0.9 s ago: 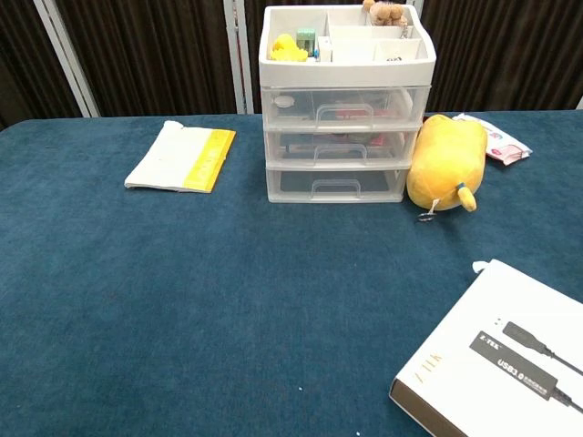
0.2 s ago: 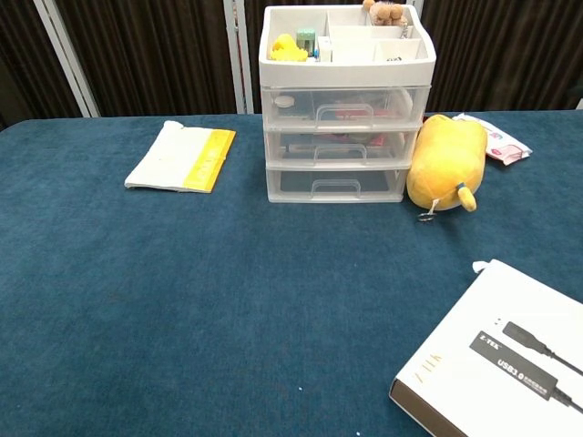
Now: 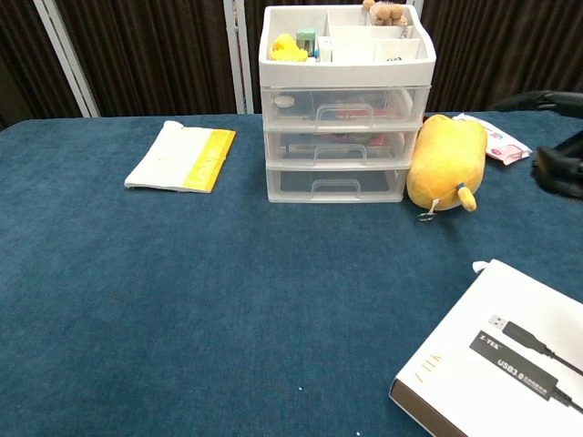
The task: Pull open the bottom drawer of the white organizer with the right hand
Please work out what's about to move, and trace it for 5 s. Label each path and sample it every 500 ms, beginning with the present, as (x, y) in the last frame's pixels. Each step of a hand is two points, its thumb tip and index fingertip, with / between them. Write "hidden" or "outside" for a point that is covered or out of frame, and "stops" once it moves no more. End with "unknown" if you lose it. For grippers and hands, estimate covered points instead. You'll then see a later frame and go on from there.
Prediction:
clear plastic bottom drawer: (335, 181) (335, 181) (335, 181) (335, 181) (335, 181) (334, 181) (330, 179) (328, 184) (324, 189) stops
white drawer organizer: (343, 104) (343, 104) (343, 104) (343, 104) (343, 104) (341, 103) (337, 102) (334, 103) stops
black five-fingered robot hand: (493, 106)/(535, 159) (326, 170)/(335, 199) (318, 191)/(313, 208) (322, 190)/(316, 198) (328, 186)/(319, 188) (332, 183)/(321, 181) (330, 182)/(319, 178) (327, 188)/(317, 187) (320, 193)/(308, 196) (320, 192)/(309, 201) (343, 181)/(348, 193)

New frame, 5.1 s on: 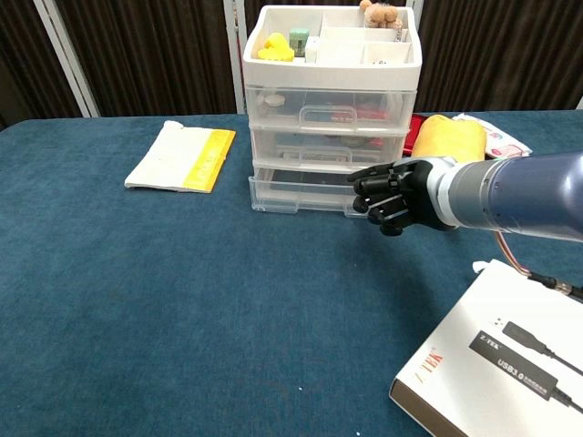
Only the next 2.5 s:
clear plastic bottom drawer: (324, 189) (318, 201) (311, 217) (311, 222) stops
white marker with blue cap: hidden hidden (304, 225) (304, 240) stops
black five-fingered robot hand: (347, 178)/(356, 191) (339, 208)/(359, 212) (330, 224)/(353, 229) (340, 211)/(339, 244) (444, 191)/(439, 179) (550, 208)/(527, 112)

